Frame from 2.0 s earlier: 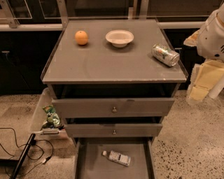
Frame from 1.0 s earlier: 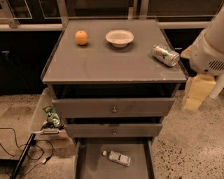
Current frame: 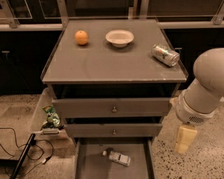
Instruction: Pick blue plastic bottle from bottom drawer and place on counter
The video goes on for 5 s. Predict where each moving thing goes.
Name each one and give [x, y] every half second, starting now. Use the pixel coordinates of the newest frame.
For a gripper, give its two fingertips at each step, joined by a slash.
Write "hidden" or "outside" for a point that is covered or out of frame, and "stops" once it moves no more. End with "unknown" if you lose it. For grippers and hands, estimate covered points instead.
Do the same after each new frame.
robot gripper: [179, 153]/[170, 101] [168, 162]/[162, 114] [157, 170]/[155, 127] [147, 174]/[149, 134] [146, 175]/[147, 135] [138, 175]/[142, 139] [131, 175]/[137, 142] [130, 175]/[136, 143] [128, 176]/[135, 144] [124, 176]/[133, 147] [121, 176]/[131, 148]

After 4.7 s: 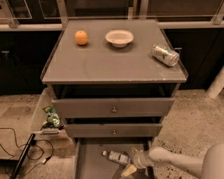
robot gripper: [123, 176]/[133, 148] [120, 176]/[130, 148] [120, 174]/[129, 147] [120, 173]/[128, 146] [120, 173]/[127, 146] [120, 169]/[125, 149] [119, 165]/[123, 152] [119, 164]/[123, 152] [120, 164]/[123, 152] [122, 164]/[125, 152] [123, 163]/[126, 149]

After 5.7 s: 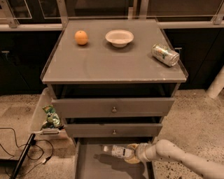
plastic bottle with blue-white label: [120, 152] [122, 152] [129, 144] [133, 133] [131, 125] [129, 116] [130, 108] [131, 99] [129, 89] [122, 74] [115, 65]
robot gripper: [125, 160]/[127, 146] [128, 162]/[130, 145] [134, 155]/[136, 137] [139, 144]/[140, 126] [138, 135]/[138, 116] [137, 126]/[136, 107] [138, 117]/[136, 98] [139, 109]/[137, 89] [139, 98]/[135, 78] [135, 81]/[127, 61] [130, 71]/[120, 52]

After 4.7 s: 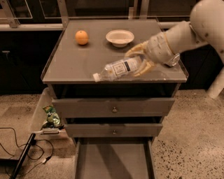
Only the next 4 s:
plastic bottle with blue-white label: [119, 69] [113, 63] [110, 54] [108, 43] [109, 37] [111, 48] [113, 57] stops
robot gripper: [134, 75]/[125, 56] [127, 69]/[118, 50] [123, 61]/[116, 42] [119, 51]/[116, 32] [117, 46]/[117, 27] [119, 56]/[120, 39] [120, 65]/[121, 48] stops

